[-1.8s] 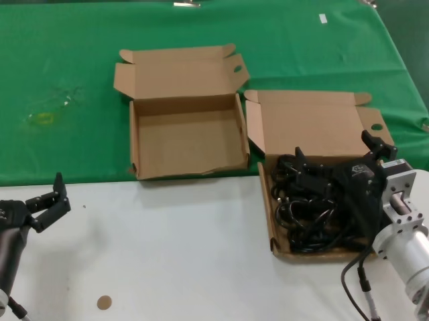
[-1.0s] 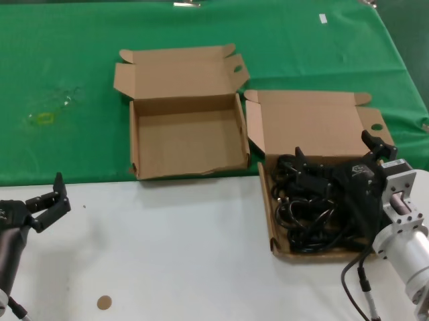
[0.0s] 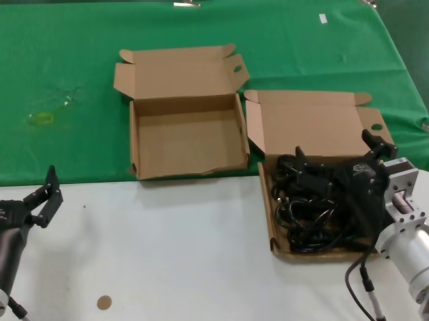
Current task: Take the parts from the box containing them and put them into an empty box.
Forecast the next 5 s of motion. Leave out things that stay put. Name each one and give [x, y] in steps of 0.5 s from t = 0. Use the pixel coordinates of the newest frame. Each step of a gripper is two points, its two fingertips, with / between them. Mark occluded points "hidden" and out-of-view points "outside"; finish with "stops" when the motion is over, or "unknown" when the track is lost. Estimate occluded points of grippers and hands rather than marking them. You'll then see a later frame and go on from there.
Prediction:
bundled black power cord: [326, 213] [326, 213] [326, 213] [326, 213] [326, 213] [326, 213] [326, 211] [324, 194] [278, 158] [228, 126] [189, 118]
robot's left gripper: outside/[52, 170] [8, 169]/[42, 167] [21, 166]/[31, 166] stops
robot's right gripper: [301, 152]/[364, 135] [292, 165]/[349, 130] [321, 203]/[354, 145] [346, 218]/[357, 154] [343, 241]/[341, 184] [342, 226]/[340, 192] [339, 210]/[338, 197] [338, 187]/[338, 180] [310, 140]/[310, 134] [234, 112]/[234, 106] [189, 105]/[189, 99]

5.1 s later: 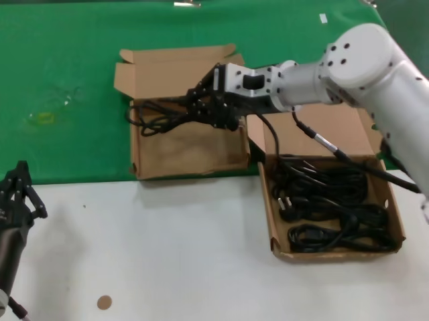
bundled black power cord: [182, 117] [182, 136] stops
robot's left gripper: [23, 166]/[28, 166] [23, 166]/[28, 166] [23, 166]/[28, 166] [22, 166]/[29, 166] [13, 168]/[38, 166] outside/[49, 169] outside/[59, 173] outside/[61, 174] stops
robot's right gripper: [185, 104]/[185, 98] [185, 105]/[185, 98] [184, 103]/[186, 88] [183, 117]/[191, 78] [187, 130]/[211, 81] [205, 137]/[245, 92] [237, 142]/[288, 108] [280, 149]/[340, 127] [301, 152]/[365, 136] stops

